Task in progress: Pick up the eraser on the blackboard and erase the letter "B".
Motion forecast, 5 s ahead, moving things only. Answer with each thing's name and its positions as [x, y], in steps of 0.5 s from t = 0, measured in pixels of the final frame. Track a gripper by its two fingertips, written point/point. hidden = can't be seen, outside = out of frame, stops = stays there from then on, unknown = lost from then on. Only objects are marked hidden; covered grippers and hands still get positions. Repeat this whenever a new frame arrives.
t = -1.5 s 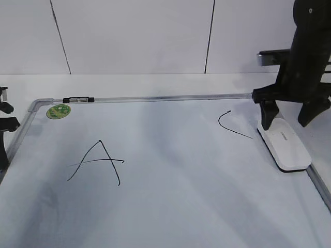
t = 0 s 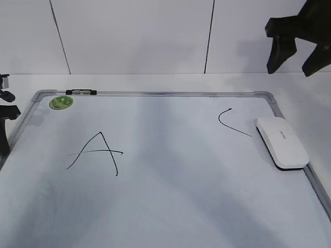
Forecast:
robot's left gripper: [29, 140]/[31, 140] [28, 142]/[30, 141] [29, 145]/[32, 145] [22, 147]/[35, 146] [12, 132]/[26, 132] outside outside outside stops
robot's right gripper: [270, 71]/[304, 73] [268, 71]/[302, 74] [267, 71]/[300, 74] [266, 71]/[299, 74] [279, 49]/[313, 52] outside outside stops

